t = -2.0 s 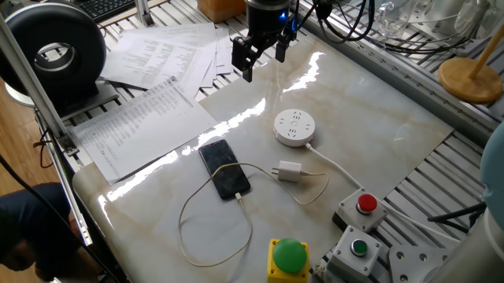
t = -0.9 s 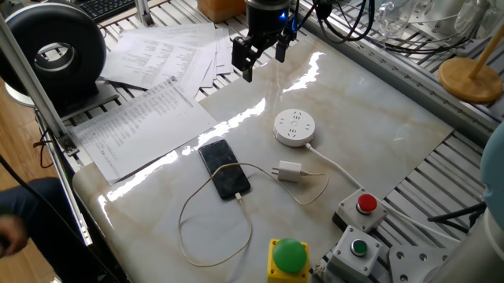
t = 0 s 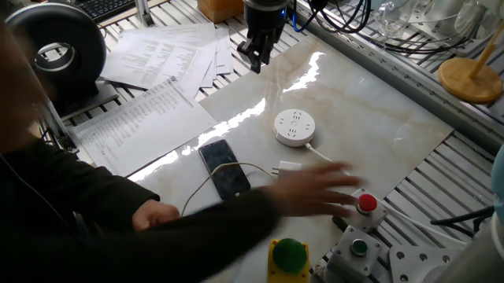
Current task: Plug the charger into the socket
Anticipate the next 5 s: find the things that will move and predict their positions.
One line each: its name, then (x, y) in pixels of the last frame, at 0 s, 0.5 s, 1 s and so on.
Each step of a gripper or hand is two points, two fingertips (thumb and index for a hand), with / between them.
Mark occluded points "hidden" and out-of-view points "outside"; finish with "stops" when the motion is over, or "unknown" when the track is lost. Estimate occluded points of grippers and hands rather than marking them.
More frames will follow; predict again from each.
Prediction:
white charger plug: (289, 171) (289, 171) hidden (289, 171) hidden hidden hidden (289, 171) (314, 156) hidden hidden
red button box: (361, 213) (358, 199) (343, 130) (342, 129) (342, 129) (361, 119) stops
grey box with green button: (353, 256) (353, 256) (353, 256) (353, 256) (335, 149) (339, 134) (338, 138) stops
human hand on the left: (161, 230)/(178, 221) (161, 229)/(179, 223) outside (156, 237)/(176, 241) (161, 223)/(180, 219) outside outside (157, 232)/(181, 235) (157, 232)/(182, 237) (160, 229)/(182, 230) outside
human hand on the right: (324, 175)/(350, 166) (356, 183)/(382, 181) (335, 116)/(352, 105) (354, 250)/(378, 260) (329, 132)/(349, 121) (335, 120)/(354, 110) (327, 133)/(349, 129) (285, 167)/(304, 160) (308, 158)/(324, 152) (318, 142)/(334, 139) (336, 106)/(351, 100)
gripper: (259, 67)/(260, 66) (259, 65)/(259, 64) (259, 64)/(259, 64) (259, 64)/(259, 63) (259, 64)/(260, 63) (259, 64)/(260, 63) (259, 64)/(260, 63) (259, 64)/(259, 64) (252, 76)/(263, 64) (255, 79)/(261, 74) (261, 68)/(261, 68)

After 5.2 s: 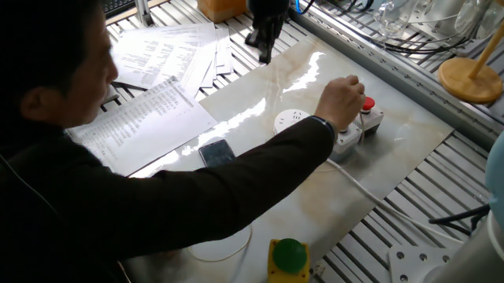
human hand on the right: (344, 90)/(358, 81) (344, 91)/(357, 83) (349, 93)/(362, 84) (353, 93)/(367, 84) (357, 97)/(372, 91) (354, 95)/(373, 91) (346, 85)/(371, 82) (351, 94)/(367, 88) (359, 103)/(372, 96) stops
gripper: (265, 61)/(266, 61) (273, 50)/(273, 50) (278, 47)/(278, 46) (269, 47)/(269, 47) (266, 46)/(266, 45) (260, 43)/(260, 43) (259, 42)/(259, 41) (259, 41)/(259, 41) (260, 43)/(260, 42) (263, 42)/(263, 41) (260, 46)/(260, 45)

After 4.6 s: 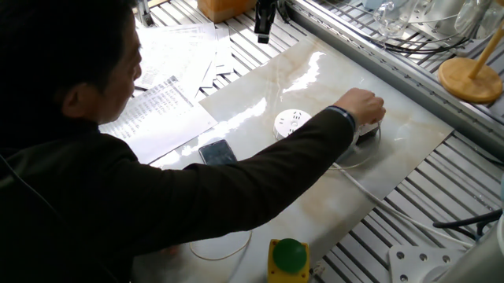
human hand on the left: (161, 249)/(174, 252) (161, 249)/(174, 252) outside outside outside outside (158, 260)/(172, 259) (121, 233)/(136, 229) (97, 205)/(110, 199) (99, 200)/(109, 191) (99, 200)/(109, 191)
human hand on the right: (361, 104)/(376, 98) (358, 105)/(375, 97) (357, 105)/(374, 95) (354, 100)/(370, 89) outside outside outside outside outside outside outside
gripper: (263, 42)/(263, 42) (260, 46)/(260, 46) (262, 48)/(262, 48) (266, 48)/(267, 48) (254, 48)/(254, 47) (255, 45)/(255, 44) (280, 47)/(281, 46) (287, 48)/(287, 48) (284, 47)/(284, 42) (331, 49)/(317, 23) (374, 51)/(345, 29)

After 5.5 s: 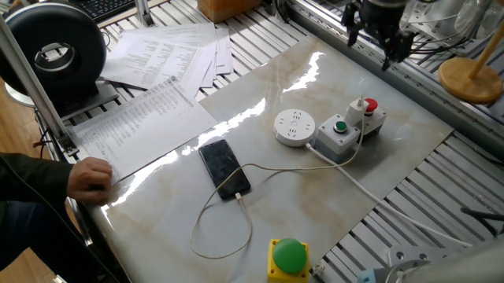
white charger plug: (356, 112) (356, 112) (356, 112) (356, 112) (356, 112) (356, 112) (356, 112) (356, 112) (356, 112) (357, 112) (346, 104)
gripper: (380, 71)/(351, 50) (380, 81)/(353, 61) (381, 86)/(353, 65) (385, 89)/(356, 69) (380, 101)/(352, 80) (378, 109)/(350, 87) (374, 114)/(347, 93) (369, 119)/(346, 98) (365, 120)/(346, 104) (355, 112)/(355, 112) (359, 103)/(359, 103)

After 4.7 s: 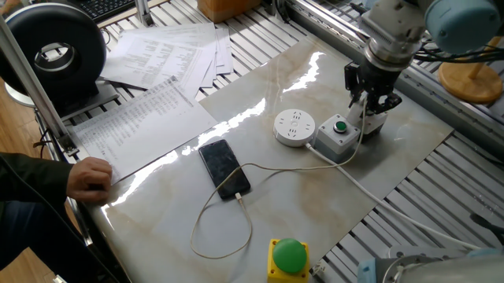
white charger plug: (357, 112) (339, 99) (322, 85) (309, 82) (306, 93) (305, 101) (306, 111) (308, 117) stops
gripper: (356, 112)/(356, 111) (359, 99)/(358, 99) (340, 81)/(339, 80) (307, 76)/(307, 76) (298, 88)/(298, 88) (303, 101)/(303, 101) (305, 110)/(305, 110) (306, 114)/(306, 114) stops

